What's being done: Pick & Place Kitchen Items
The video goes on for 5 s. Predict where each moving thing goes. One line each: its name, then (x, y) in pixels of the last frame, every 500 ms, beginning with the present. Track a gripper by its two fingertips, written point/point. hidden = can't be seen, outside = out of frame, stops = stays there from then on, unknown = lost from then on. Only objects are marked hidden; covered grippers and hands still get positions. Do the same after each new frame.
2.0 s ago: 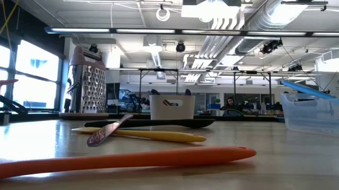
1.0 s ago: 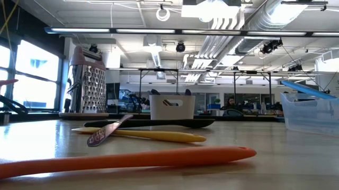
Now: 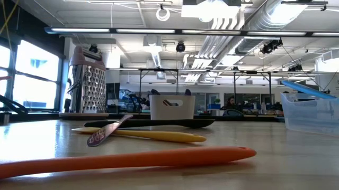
purple metal knife: (108, 131) (108, 131) (108, 131) (108, 131) (108, 131) (108, 131) (108, 131) (108, 131) (108, 131) (108, 131) (94, 130)
robot's left gripper: outside outside outside (81, 25)/(89, 19) (116, 64)/(125, 60) (115, 87)/(124, 84) (122, 89)/(130, 86) (129, 99)/(136, 96) (120, 99)/(128, 97) (117, 100)/(125, 98) (114, 116)/(123, 115)
robot's right gripper: outside outside outside outside outside/(249, 4) (271, 5)/(255, 18) (274, 2)/(257, 16) (277, 1)/(258, 16) stops

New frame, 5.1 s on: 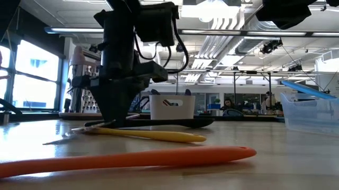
purple metal knife: (91, 129) (84, 128) (82, 128) (97, 99) (124, 50) (164, 41) (175, 59) (177, 79) (171, 81) (164, 82) (168, 81)
robot's left gripper: (112, 118)/(121, 118) (105, 126)/(114, 126) (107, 127)/(110, 127) (113, 104)/(116, 104) (144, 53)/(147, 52) (177, 35)/(179, 34) (180, 61)/(181, 60) (186, 74)/(188, 74) (181, 78)/(182, 77) (174, 78)/(175, 78) (178, 79)/(179, 78)
robot's right gripper: (277, 3)/(259, 17) (278, 3)/(259, 17) (278, 3)/(259, 17) (279, 2)/(260, 16) outside outside outside outside (258, 15)/(245, 21) (251, 31)/(238, 38) (251, 29)/(238, 38)

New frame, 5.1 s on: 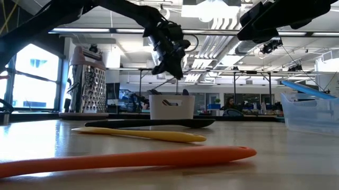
purple metal knife: (169, 80) (188, 74) (192, 49) (191, 20) hidden hidden (159, 28) (167, 54) (173, 71) (174, 80) (174, 84)
robot's left gripper: (182, 74)/(183, 73) (203, 60)/(203, 59) (197, 57)/(198, 56) (198, 2)/(198, 1) outside outside outside (169, 43)/(170, 43) (179, 64)/(180, 64) (182, 81)/(182, 80) (183, 86)/(185, 85)
robot's right gripper: (252, 29)/(238, 38) (259, 33)/(244, 42) (289, 38)/(267, 48) (301, 30)/(277, 43) (309, 10)/(282, 29) outside/(284, 2) outside/(286, 1) (300, 8)/(276, 25) (286, 18)/(267, 33) (282, 18)/(264, 32) (284, 20)/(265, 34)

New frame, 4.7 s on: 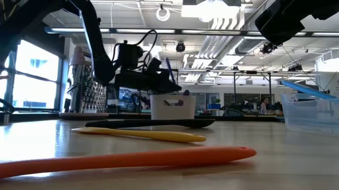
purple metal knife: (174, 83) (174, 85) (175, 90) (177, 95) (178, 98) (178, 101) (178, 104) stops
robot's left gripper: (182, 85)/(183, 84) (183, 86)/(185, 85) (184, 86)/(186, 84) (185, 85)/(188, 80) (187, 60)/(189, 54) (191, 23)/(190, 12) (167, 48)/(165, 39) (160, 89)/(159, 82) (157, 114)/(156, 108) (149, 134)/(151, 134) (147, 137)/(148, 137)
robot's right gripper: (282, 18)/(264, 33) (285, 20)/(266, 35) (285, 20)/(266, 35) (285, 20)/(266, 34) (293, 16)/(272, 32) (302, 11)/(278, 28) (308, 11)/(282, 29) (308, 7)/(281, 26) (310, 17)/(283, 35) (315, 11)/(286, 31) outside/(290, 22)

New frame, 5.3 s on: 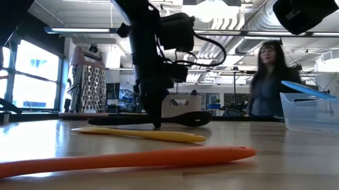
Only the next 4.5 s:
black silicone spoon: (151, 120) (150, 86) (140, 7) hidden hidden hidden (193, 6) (220, 12) (260, 25) (277, 25)
robot's left gripper: (148, 130)/(148, 130) (160, 90)/(161, 91) outside outside outside outside outside outside outside (155, 6)/outside
robot's right gripper: outside/(294, 5) outside outside outside outside outside outside outside outside outside

